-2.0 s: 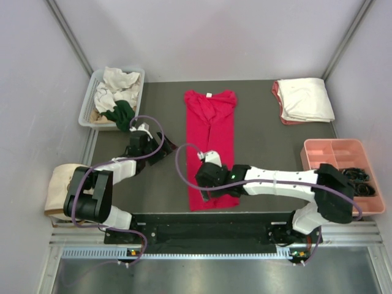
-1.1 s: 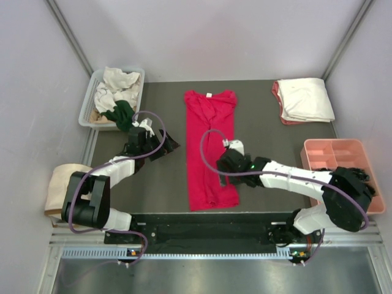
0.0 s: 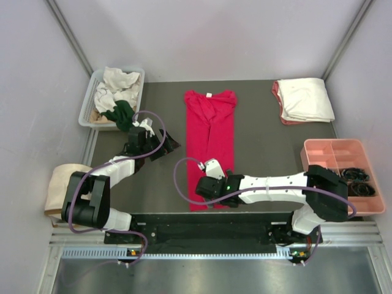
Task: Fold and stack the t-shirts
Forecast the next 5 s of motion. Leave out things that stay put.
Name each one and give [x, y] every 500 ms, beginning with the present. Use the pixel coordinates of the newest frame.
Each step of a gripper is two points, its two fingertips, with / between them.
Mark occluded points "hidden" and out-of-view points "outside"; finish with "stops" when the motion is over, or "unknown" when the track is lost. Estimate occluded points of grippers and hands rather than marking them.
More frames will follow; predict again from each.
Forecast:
robot's right gripper: [212, 198]/[230, 188] [210, 195]/[228, 186] [207, 197]/[225, 188] [205, 203]/[223, 194] [207, 199]/[226, 190] [227, 165]/[249, 162] [236, 134]/[257, 135] [202, 100]/[220, 99] [199, 117]/[214, 115] stops

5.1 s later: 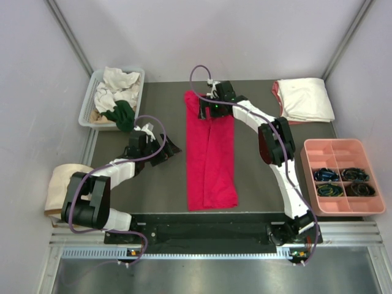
robot's right gripper: [199, 118]/[213, 116] [196, 121]/[210, 118] [193, 120]/[205, 118] [189, 120]/[201, 117] [197, 109]/[212, 105] [198, 112]/[213, 109] [195, 114]/[209, 111] [192, 117]/[204, 115] [191, 119]/[204, 117] [189, 120]/[200, 118] [181, 120]/[191, 116]

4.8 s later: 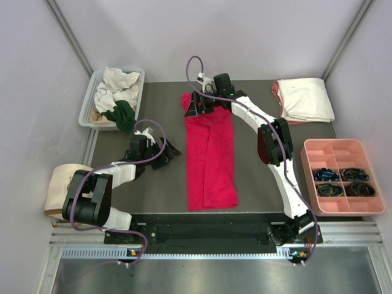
robot's left gripper: [169, 162]/[181, 153] [169, 161]/[182, 153] [169, 161]/[182, 153] [170, 161]/[182, 153] [170, 161]/[182, 153] [170, 160]/[182, 153] [170, 160]/[182, 152] [170, 160]/[182, 152] [172, 153]/[184, 145] [179, 120]/[190, 112] [178, 119]/[189, 111]
robot's right gripper: [184, 117]/[194, 114] [186, 122]/[198, 118] [192, 112]/[206, 108] [191, 106]/[205, 102] [191, 112]/[205, 110] [188, 115]/[200, 112] [182, 122]/[193, 120] [178, 131]/[188, 127] [199, 91]/[214, 87] [226, 99]/[240, 103] [229, 98]/[237, 102]

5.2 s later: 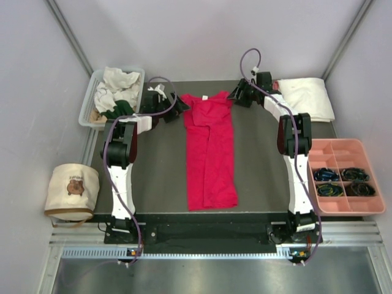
robot's left gripper: [179, 116]/[190, 108] [181, 106]/[191, 100] [188, 104]/[188, 104] [191, 102]/[191, 102] [192, 99]/[192, 99] [192, 97]/[193, 96] [181, 94]/[187, 86] [187, 115]/[199, 109] [168, 172]/[186, 168] [166, 190]/[183, 187] [184, 195]/[199, 193]
robot's right gripper: [227, 99]/[234, 103] [226, 103]/[229, 105] [227, 103]/[227, 103] [228, 95]/[228, 95] [230, 99]/[230, 99] [231, 93]/[233, 95] [237, 90]/[243, 99] [233, 107]/[246, 114] [227, 166]/[245, 169] [223, 191]/[242, 193] [217, 192]/[234, 194]

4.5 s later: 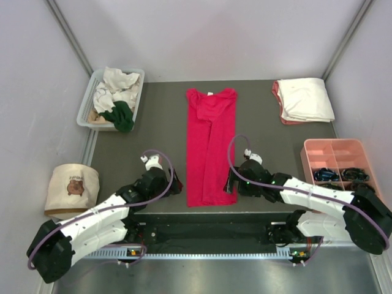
red t-shirt: [211, 148] [211, 148] [211, 148] [211, 148] [212, 151] [212, 159] [212, 148] [212, 142] [212, 140] stops
robot's left gripper: [165, 188]/[182, 185] [183, 193]/[197, 191] [186, 203]/[199, 202] [187, 202]/[198, 201] [194, 201]/[194, 201] [198, 222]/[198, 222] [195, 177]/[195, 177] [198, 158]/[198, 158] [195, 145]/[195, 145] [174, 129]/[192, 128] [171, 146]/[191, 145]
robot's right gripper: [225, 189]/[243, 191] [217, 192]/[234, 194] [220, 196]/[234, 199] [222, 198]/[230, 199] [230, 201]/[230, 201] [238, 215]/[238, 215] [243, 180]/[243, 180] [238, 155]/[238, 155] [231, 142]/[231, 142] [238, 123]/[251, 127] [245, 143]/[258, 147]

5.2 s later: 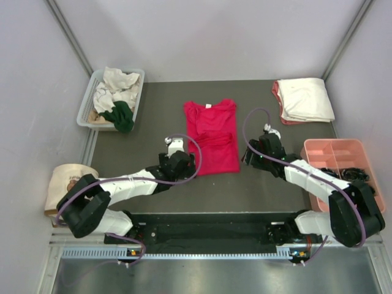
red t-shirt: [212, 138] [212, 138] [212, 138] [211, 138] [212, 143] [214, 157] [214, 158] [213, 153] [212, 148] [212, 146] [211, 144]
robot's left gripper: [173, 168]/[193, 168] [176, 171]/[195, 170] [185, 169]/[199, 168] [193, 172]/[199, 171] [197, 173]/[197, 173] [195, 197]/[195, 197] [196, 189]/[196, 189] [184, 165]/[184, 165] [190, 144]/[190, 144] [191, 135]/[191, 135] [192, 132]/[192, 132]
robot's right gripper: [243, 160]/[256, 163] [232, 164]/[244, 167] [230, 163]/[242, 167] [233, 167]/[237, 169] [235, 171]/[235, 171] [245, 188]/[245, 188] [247, 186]/[247, 186] [234, 155]/[234, 155] [228, 143]/[228, 143] [230, 132]/[230, 132] [229, 129]/[229, 129]

